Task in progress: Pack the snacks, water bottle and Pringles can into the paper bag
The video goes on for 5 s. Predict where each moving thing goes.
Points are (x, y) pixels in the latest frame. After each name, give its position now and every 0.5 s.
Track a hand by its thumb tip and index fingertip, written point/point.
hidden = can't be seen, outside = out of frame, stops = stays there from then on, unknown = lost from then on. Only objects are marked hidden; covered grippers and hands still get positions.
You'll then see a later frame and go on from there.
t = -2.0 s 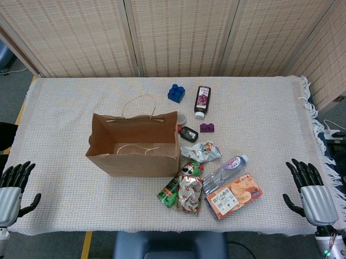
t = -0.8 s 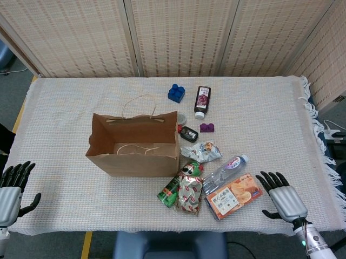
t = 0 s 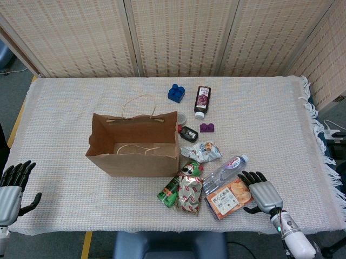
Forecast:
orange cookie box: (234, 196) (231, 202) (230, 204) (229, 204) (228, 206) (228, 207) (227, 207) (224, 208) (224, 207) (225, 205) (231, 193)
right robot hand: (244, 208)/(238, 175) (243, 215)/(236, 181) (239, 212)/(232, 180) (233, 212)/(227, 182) (234, 218)/(225, 184) (232, 221)/(221, 187) (229, 222)/(218, 187) (227, 225)/(214, 191) (228, 226)/(215, 192) (228, 221)/(215, 189) (234, 207)/(224, 178)

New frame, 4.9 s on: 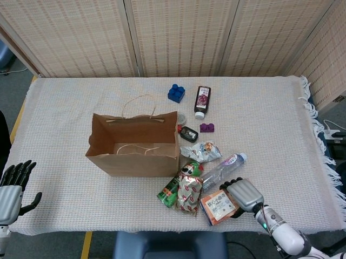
orange cookie box: (227, 202) (235, 167) (198, 129) (161, 117) (133, 127) (136, 125) hidden (136, 149) stops
brown paper bag: (135, 145) (135, 145) (135, 145) (135, 145) (135, 145) (135, 145) (135, 133) (136, 143) stops
right robot hand: (231, 216)/(220, 188) (236, 182)/(230, 150) (200, 147)/(198, 109) (161, 135)/(160, 96) (132, 144)/(130, 108) (134, 143)/(128, 105) (144, 137)/(138, 98) (157, 138)/(152, 96) (217, 155)/(205, 117) (230, 181)/(213, 149) (230, 192)/(212, 162)

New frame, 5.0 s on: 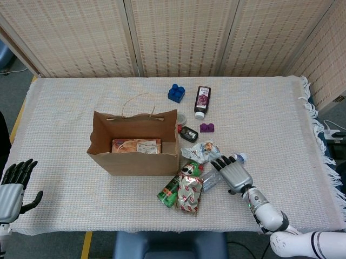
clear water bottle: (222, 172) (228, 176) (238, 161) (239, 125) (169, 112) (146, 120) (135, 117) (132, 125) (157, 129) (164, 151) (165, 151)
gold and red snack packet: (189, 194) (187, 195) (202, 195) (217, 197) stops
right robot hand: (229, 192)/(211, 162) (229, 187)/(218, 165) (236, 169)/(231, 150) (236, 134)/(237, 115) (173, 124)/(172, 98) (149, 130)/(148, 109) (136, 126)/(136, 106) (134, 135)/(132, 115) (139, 133)/(134, 94) (172, 137)/(167, 98) (225, 163)/(209, 131)

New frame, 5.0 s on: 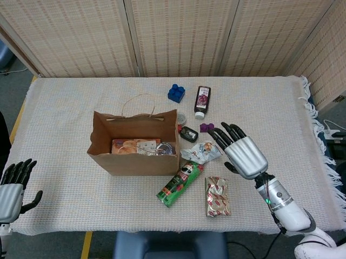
gold and red snack packet: (217, 197) (217, 197) (217, 197) (218, 196) (218, 202) (222, 171) (205, 126) (153, 124) (142, 132) (149, 135) (149, 155)
right robot hand: (225, 163)/(209, 131) (223, 192)/(209, 173) (226, 211)/(203, 192) (225, 214)/(200, 192) (224, 212)/(209, 196) (227, 179)/(216, 160) (208, 138)/(203, 113) (159, 136)/(152, 111) (147, 142)/(138, 107) (157, 138)/(151, 99) (184, 134)/(184, 94)

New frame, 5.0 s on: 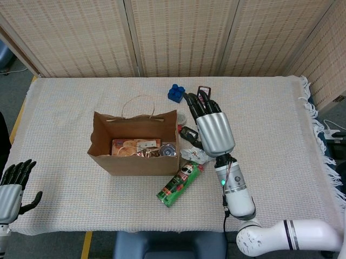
pale blue snack packet: (202, 153) (202, 153) (202, 153) (202, 153) (204, 154) (217, 141) (220, 114) (179, 111) (144, 127) (146, 134) (154, 139)
right robot hand: (184, 134)/(184, 94) (225, 163)/(215, 129) (219, 167)/(208, 138) (208, 166)/(200, 138) (207, 164)/(201, 141) (221, 150)/(216, 130) (223, 127)/(220, 101) (184, 124)/(181, 97) (151, 136)/(147, 113) (152, 143)/(146, 118) (157, 136)/(154, 96)

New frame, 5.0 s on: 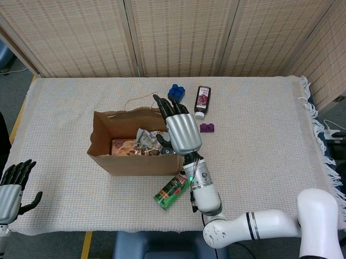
green Pringles can: (177, 186) (177, 186) (177, 186) (177, 186) (177, 186) (177, 186) (185, 193) (209, 179) (217, 145) (181, 124) (148, 123)
right robot hand: (157, 136)/(154, 96) (199, 154)/(187, 117) (217, 187)/(194, 159) (207, 205)/(180, 179) (194, 204)/(169, 180) (187, 203)/(164, 179) (188, 203)/(173, 186) (210, 189)/(199, 171) (217, 157)/(212, 135) (180, 137)/(178, 112) (146, 137)/(145, 112)

